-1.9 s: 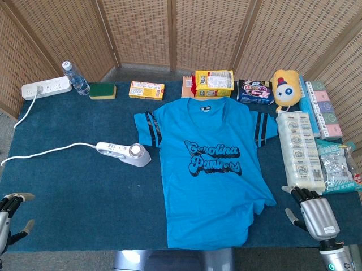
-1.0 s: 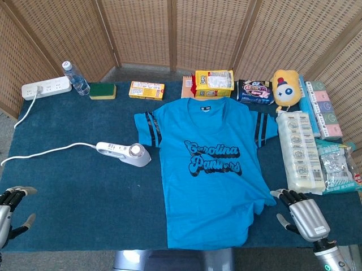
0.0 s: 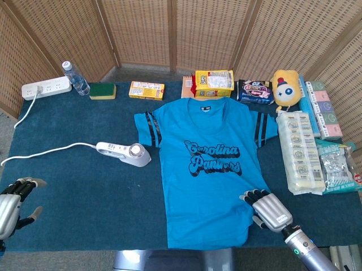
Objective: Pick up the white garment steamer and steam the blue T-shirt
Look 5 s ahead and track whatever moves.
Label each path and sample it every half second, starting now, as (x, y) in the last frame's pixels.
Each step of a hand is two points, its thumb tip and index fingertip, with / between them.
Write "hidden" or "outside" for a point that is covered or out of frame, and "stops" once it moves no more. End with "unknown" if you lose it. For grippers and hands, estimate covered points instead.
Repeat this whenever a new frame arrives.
white garment steamer: (126, 154) (126, 154) (126, 154) (126, 154) (126, 154) (126, 154) (126, 154) (126, 154) (127, 155) (128, 156) (142, 159)
left robot hand: (41, 207)/(46, 183) (40, 206)/(46, 183) (49, 197)/(56, 172) (67, 185)/(74, 152) (84, 169)/(92, 137) (98, 158)/(108, 128) (106, 155)/(119, 124) (112, 154)/(124, 132) (118, 155)/(127, 141) (121, 157)/(128, 145) (134, 159)/(142, 146)
right robot hand: (253, 217)/(240, 197) (254, 217)/(247, 204) (259, 220)/(253, 208) (260, 222)/(255, 210) (263, 222)/(259, 210) (266, 221)/(261, 209) (267, 221)/(262, 209) (269, 221)/(265, 210) stops

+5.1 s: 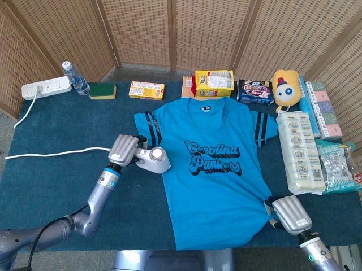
white garment steamer: (145, 159) (171, 165) (186, 173) (200, 186) (196, 184) (185, 176) (190, 182) (203, 192) (199, 188) (181, 171) (169, 159)
left robot hand: (137, 159)/(145, 147) (162, 165)/(171, 154) (178, 173)/(188, 163) (192, 185)/(203, 175) (187, 181)/(197, 173) (176, 173)/(185, 164) (182, 179)/(191, 169) (194, 188)/(204, 179) (190, 184)/(200, 175) (173, 168)/(180, 158) (160, 157)/(166, 147)

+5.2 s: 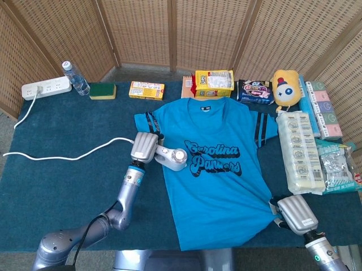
white garment steamer: (166, 156) (169, 157) (174, 166) (175, 170) (172, 162) (178, 167) (177, 176) (154, 169) (134, 159) (129, 155) (134, 156)
left robot hand: (156, 154)/(161, 144) (159, 156)/(164, 145) (165, 165)/(171, 154) (166, 169)/(172, 158) (163, 162)/(169, 151) (169, 166)/(175, 156) (168, 174)/(175, 164) (145, 166)/(152, 156) (125, 159)/(130, 147) (120, 155)/(125, 144) (124, 157)/(130, 142)

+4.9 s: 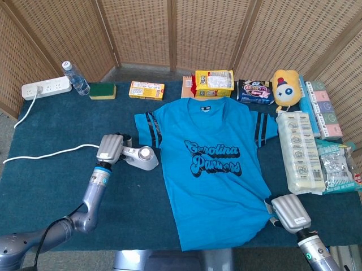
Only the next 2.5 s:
left robot hand: (124, 156)/(130, 145) (122, 159)/(132, 131) (119, 160)/(129, 123) (118, 161)/(127, 123) (111, 165)/(114, 129) (78, 181)/(76, 143)
right robot hand: (271, 218)/(268, 209) (271, 218)/(267, 205) (271, 217)/(261, 188) (273, 218)/(263, 182) (276, 215)/(268, 179) (281, 206)/(277, 172)

